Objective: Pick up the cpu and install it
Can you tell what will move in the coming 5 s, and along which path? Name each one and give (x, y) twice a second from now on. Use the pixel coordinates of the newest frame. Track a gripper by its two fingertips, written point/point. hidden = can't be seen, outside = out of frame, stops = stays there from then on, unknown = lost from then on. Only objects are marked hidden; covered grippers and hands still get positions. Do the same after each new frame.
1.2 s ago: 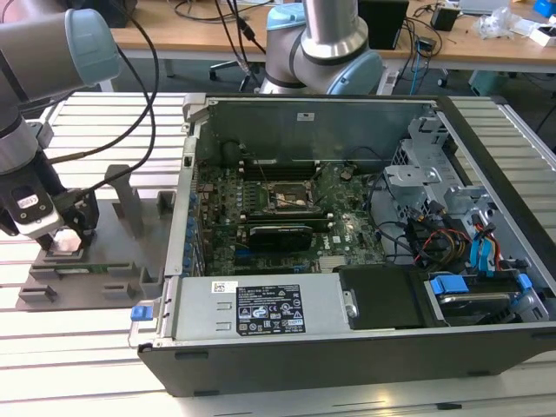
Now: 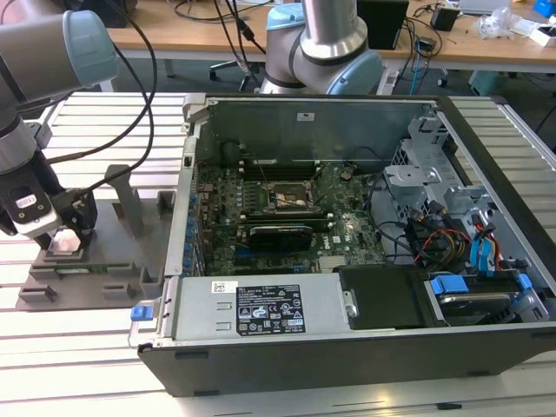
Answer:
silver square CPU: (68, 242) (68, 242) (68, 242) (68, 242) (68, 242) (68, 242) (67, 241) (63, 239) (58, 232) (54, 227) (53, 226)
gripper: (91, 242)/(54, 246) (91, 243)/(55, 246) (89, 243)/(58, 247) (88, 244)/(59, 247) (88, 244)/(59, 247) (88, 244)/(59, 247) (87, 242)/(58, 245) (86, 240)/(56, 243) (80, 232)/(50, 235) (79, 229)/(48, 232) (78, 227)/(47, 230)

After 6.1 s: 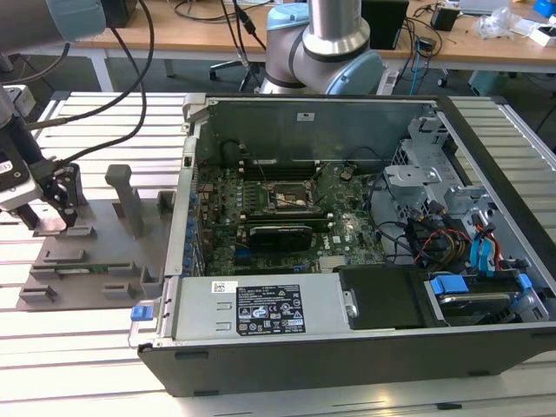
silver square CPU: (50, 223) (49, 221) (47, 219) (46, 218) (45, 216) (43, 215) (42, 213) (40, 211) (39, 210) stops
gripper: (76, 224)/(44, 227) (75, 222)/(43, 225) (73, 220)/(41, 223) (72, 219)/(40, 222) (71, 217)/(39, 220) (70, 215)/(38, 218) (69, 213)/(36, 216) (68, 211)/(35, 214) (67, 210)/(34, 213) stops

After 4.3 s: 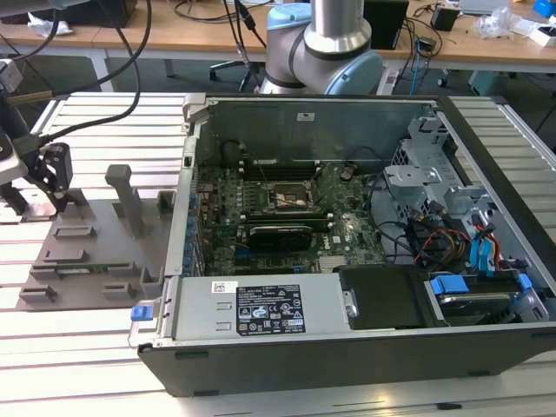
silver square CPU: (38, 208) (37, 207) (35, 205) (33, 201) (31, 198) (28, 195) (25, 191) (22, 187) (19, 182) (16, 177) (14, 174)
gripper: (67, 210)/(33, 212) (66, 208)/(32, 211) (64, 206)/(31, 209) (63, 204)/(30, 207) (62, 202)/(28, 205) (59, 198)/(24, 200) (56, 192)/(20, 195) (53, 188)/(17, 191) (50, 183)/(14, 186) (48, 179)/(11, 182) (45, 176)/(8, 179)

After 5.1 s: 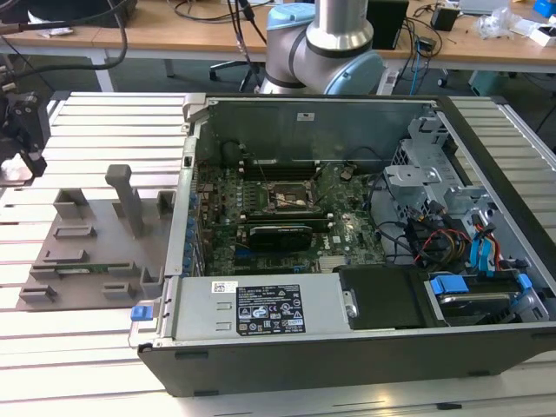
silver square CPU: (14, 174) (10, 168) (7, 162) (3, 156) (1, 148) (0, 143) (0, 142) (1, 142) (2, 142) (6, 142) (22, 142)
gripper: (45, 175)/(8, 178) (42, 170)/(4, 173) (39, 166)/(1, 169) (34, 158)/outside (30, 151)/outside (28, 148)/outside (27, 147)/outside (29, 147)/outside (35, 147)/outside (44, 147)/(4, 150) (58, 147)/(18, 150)

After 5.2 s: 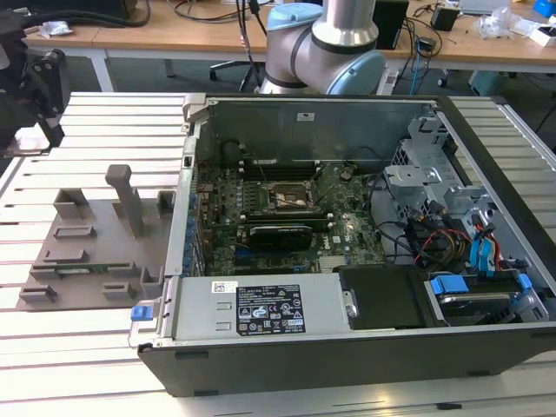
silver square CPU: (29, 142) (40, 142) (53, 142) (70, 142) (86, 141) (101, 141) (117, 140) (132, 140) (144, 139) (157, 139) (170, 138)
gripper: (63, 147)/(23, 149) (76, 146)/(36, 149) (89, 146)/(49, 149) (102, 146)/(63, 149) (117, 146)/(78, 148) (129, 145)/(90, 148) (144, 145)/(106, 148) (161, 145)/(123, 148) (172, 145)/(134, 147) (183, 144)/(146, 147) (194, 144)/(157, 147)

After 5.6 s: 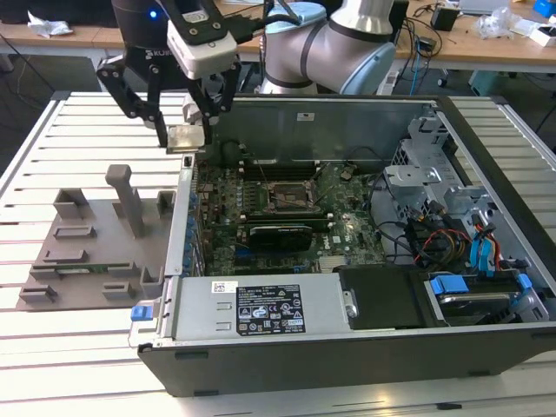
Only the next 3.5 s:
silver square CPU: (186, 138) (200, 138) (214, 137) (225, 137) (238, 137) (249, 137) (260, 136) (269, 136)
gripper: (210, 143)/(173, 146) (222, 143)/(186, 146) (235, 143)/(199, 145) (247, 142)/(211, 145) (258, 142)/(223, 144) (269, 141)/(233, 144) (277, 141)/(242, 144) (289, 141)/(254, 144)

